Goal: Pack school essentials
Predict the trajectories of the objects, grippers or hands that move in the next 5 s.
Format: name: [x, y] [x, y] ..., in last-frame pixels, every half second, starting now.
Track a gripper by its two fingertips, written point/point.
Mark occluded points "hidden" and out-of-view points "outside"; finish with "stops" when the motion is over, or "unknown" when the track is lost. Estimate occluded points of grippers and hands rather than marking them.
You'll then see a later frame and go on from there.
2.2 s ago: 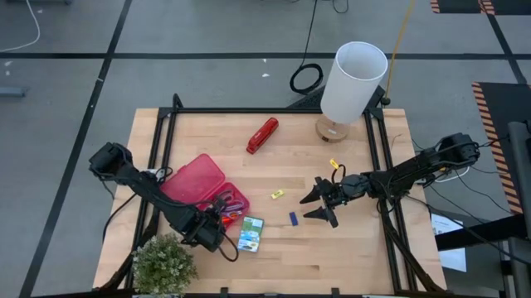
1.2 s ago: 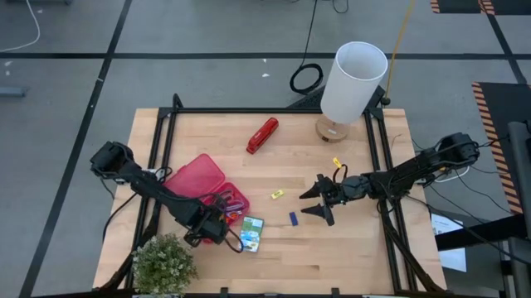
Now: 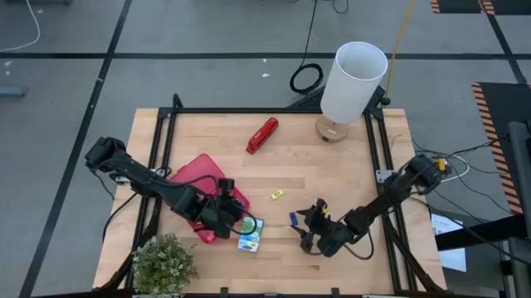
small blue eraser: [294, 219] [296, 219] [296, 221] [296, 223] [294, 222] [290, 220] [287, 217] [277, 215] [255, 211] [237, 209] hidden
robot's left gripper: [242, 204]/[242, 206] [244, 206]/[244, 207] [244, 206]/[244, 207] [253, 215]/[253, 217] [277, 214]/[276, 227] [286, 211]/[286, 217] [286, 215]/[286, 215] [276, 213]/[276, 214] [253, 210]/[253, 211] [226, 209]/[226, 210] [218, 218]/[218, 218]
robot's right gripper: [290, 225]/[296, 212] [289, 225]/[296, 214] [291, 226]/[296, 217] [294, 224]/[294, 223] [289, 213]/[289, 212] [287, 214]/[287, 213] [286, 215]/[287, 212] [288, 228]/[291, 208] [295, 231]/[297, 210] stops

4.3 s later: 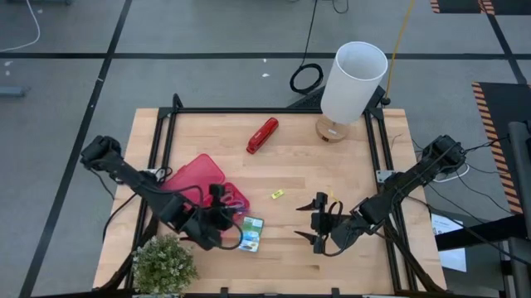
robot's left gripper: [237, 210]/[237, 211] [219, 215]/[219, 216] [215, 219]/[215, 219] [216, 218]/[215, 219] [218, 218]/[215, 226] [215, 223]/[212, 231] [217, 217]/[214, 226] [215, 219]/[212, 227] [220, 216]/[218, 224] [229, 204]/[230, 213] [235, 207]/[236, 216]
robot's right gripper: [295, 231]/[297, 210] [295, 231]/[297, 210] [295, 231]/[297, 210] [295, 231]/[297, 210] [295, 231]/[297, 210] [295, 231]/[297, 210] [295, 231]/[297, 210] [295, 231]/[297, 210] [291, 224]/[293, 205] [278, 201]/[274, 188] [279, 200]/[275, 190]

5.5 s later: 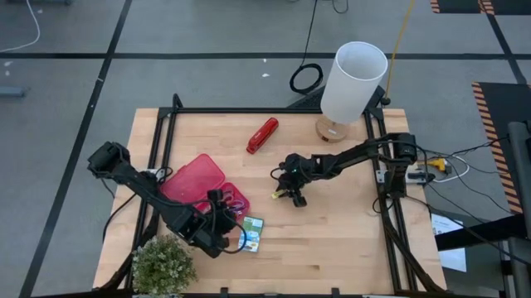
small yellow eraser: [278, 195] [277, 199] [275, 209] [273, 221] [273, 223] [273, 223] [265, 226] [257, 228] [244, 229] [223, 224] [217, 224]
robot's left gripper: [236, 208]/[237, 216] [243, 212]/[243, 221] [260, 217]/[257, 225] [270, 222]/[266, 228] [272, 227]/[268, 230] [272, 227]/[270, 229] [272, 226]/[270, 228] [271, 227]/[270, 228] [248, 231]/[247, 233] [220, 220]/[219, 222] [219, 220]/[218, 223]
robot's right gripper: [279, 196]/[277, 191] [278, 197]/[277, 194] [275, 215]/[273, 211] [274, 223]/[272, 219] [271, 226]/[270, 222] [271, 226]/[270, 222] [271, 226]/[270, 222] [274, 230]/[270, 220] [285, 228]/[281, 210] stops

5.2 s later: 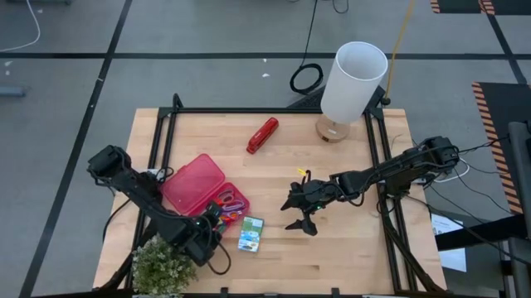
crayon box: [251, 234] [251, 234] [251, 234] [251, 234] [251, 234] [251, 234] [251, 235] [251, 235] [251, 236] [246, 235] [231, 218]
robot's left gripper: [219, 220]/[216, 224] [221, 220]/[216, 228] [241, 227]/[240, 238] [248, 250]/[245, 260] [250, 245]/[248, 253] [249, 247]/[248, 251] [250, 245]/[249, 252] [249, 246]/[248, 250] [248, 248]/[248, 249] [249, 240]/[249, 241] [231, 213]/[231, 214]
robot's right gripper: [285, 228]/[281, 210] [284, 227]/[280, 209] [277, 228]/[274, 208] [272, 230]/[271, 210] [273, 229]/[272, 209] [273, 229]/[273, 209] [273, 229]/[273, 209] [274, 229]/[273, 209] [274, 229]/[274, 209] [281, 227]/[280, 207] [284, 228]/[282, 208]

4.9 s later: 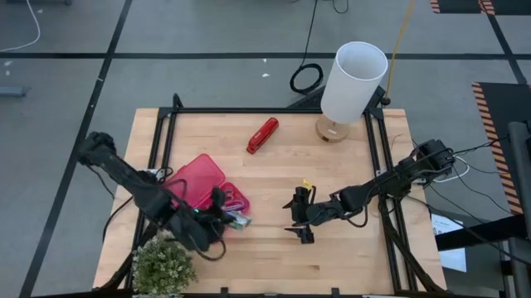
crayon box: [235, 219] [217, 212] [216, 212] [215, 213] [209, 216] [201, 225] [202, 225] [208, 219] [211, 216] [212, 213] [212, 211]
robot's left gripper: [237, 219]/[237, 219] [223, 207]/[223, 207] [224, 208]/[224, 208] [224, 210]/[223, 211] [213, 221]/[213, 221] [204, 225]/[204, 225] [205, 223]/[204, 224] [217, 214]/[215, 216] [227, 198]/[220, 207] [227, 199]/[222, 208] [231, 198]/[226, 206]
robot's right gripper: [284, 228]/[283, 208] [284, 228]/[282, 208] [284, 228]/[282, 208] [284, 228]/[282, 208] [284, 228]/[282, 208] [284, 228]/[282, 208] [284, 227]/[282, 207] [284, 227]/[282, 207] [284, 227]/[282, 207] [284, 227]/[282, 207] [258, 223]/[257, 205]

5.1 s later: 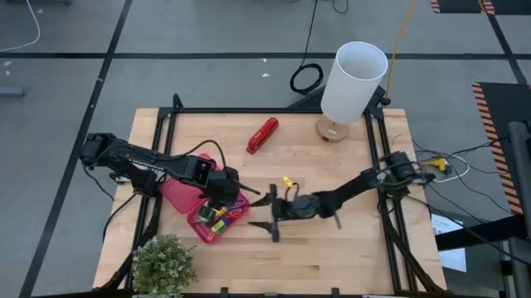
robot's left gripper: [232, 198]/[227, 206] [230, 198]/[229, 203] [225, 178]/[225, 179] [210, 174]/[210, 174] [210, 180]/[210, 180] [212, 181]/[212, 181] [213, 181]/[213, 181] [213, 182]/[213, 182] [213, 182]/[213, 183] [208, 181]/[208, 182] [208, 176]/[208, 176]
robot's right gripper: [250, 222]/[250, 206] [252, 222]/[252, 212] [284, 204]/[284, 199] [315, 189]/[315, 188] [325, 186]/[325, 186] [328, 187]/[328, 187] [329, 187]/[329, 187] [333, 184]/[333, 184] [333, 178]/[333, 178] stops

